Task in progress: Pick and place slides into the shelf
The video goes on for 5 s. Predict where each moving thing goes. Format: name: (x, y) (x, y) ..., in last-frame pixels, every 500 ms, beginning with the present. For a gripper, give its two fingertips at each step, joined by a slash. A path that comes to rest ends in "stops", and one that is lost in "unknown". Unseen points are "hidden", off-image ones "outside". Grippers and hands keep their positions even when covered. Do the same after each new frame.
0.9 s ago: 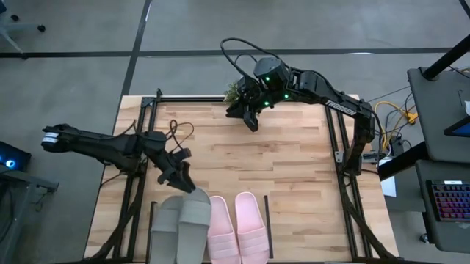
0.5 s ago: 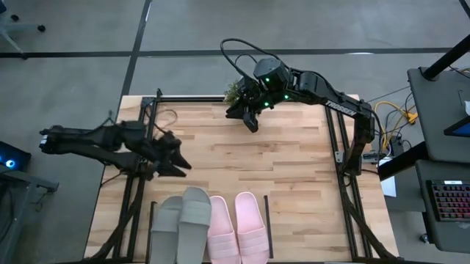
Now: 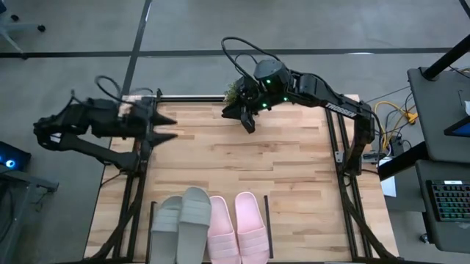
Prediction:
robot's left gripper: (176, 122)/(176, 133) (155, 110)/(155, 110) (130, 117)/(130, 117) (157, 135)/(157, 135) (168, 145)/(168, 145) (178, 158)/(178, 158) (176, 154)/(176, 154) (180, 157)/(180, 157) stops
robot's right gripper: (223, 116)/(223, 113) (236, 115)/(237, 112) (261, 124)/(262, 122) (264, 122)/(264, 121) (263, 126)/(264, 124) (258, 133)/(258, 132) (276, 152)/(276, 152) (297, 152)/(297, 152) (294, 148)/(294, 148) stops

